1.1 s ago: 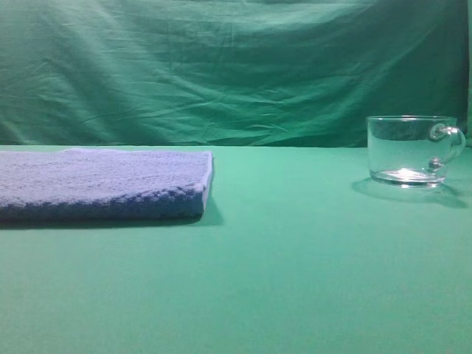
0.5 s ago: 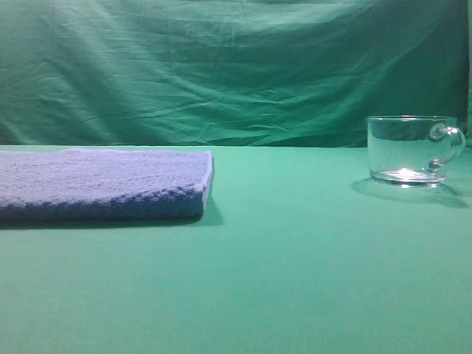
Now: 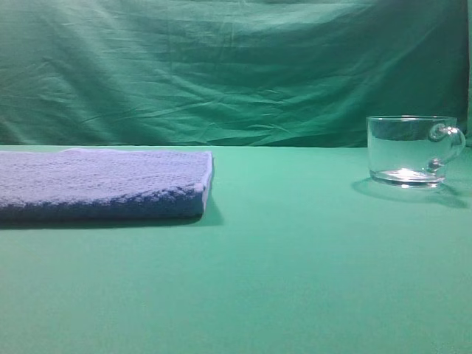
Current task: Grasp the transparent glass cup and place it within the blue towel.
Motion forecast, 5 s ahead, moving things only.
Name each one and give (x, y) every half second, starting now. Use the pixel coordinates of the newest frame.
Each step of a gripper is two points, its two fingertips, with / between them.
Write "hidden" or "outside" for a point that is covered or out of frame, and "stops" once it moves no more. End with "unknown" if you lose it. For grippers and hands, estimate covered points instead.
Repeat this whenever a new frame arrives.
black robot gripper: outside outside outside outside outside outside outside outside outside (436, 109)/(471, 107) (420, 147)/(463, 145)

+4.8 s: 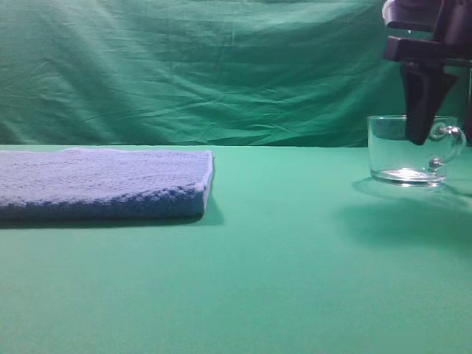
transparent glass cup: (412, 150) (402, 148) (321, 73) (198, 107) (75, 142) stops
black robot gripper: (417, 144)/(470, 142) (427, 154)/(448, 154) (344, 77)/(364, 77) (221, 115)/(245, 114) (98, 153)/(126, 150) (90, 0)/(135, 10) outside outside outside outside outside

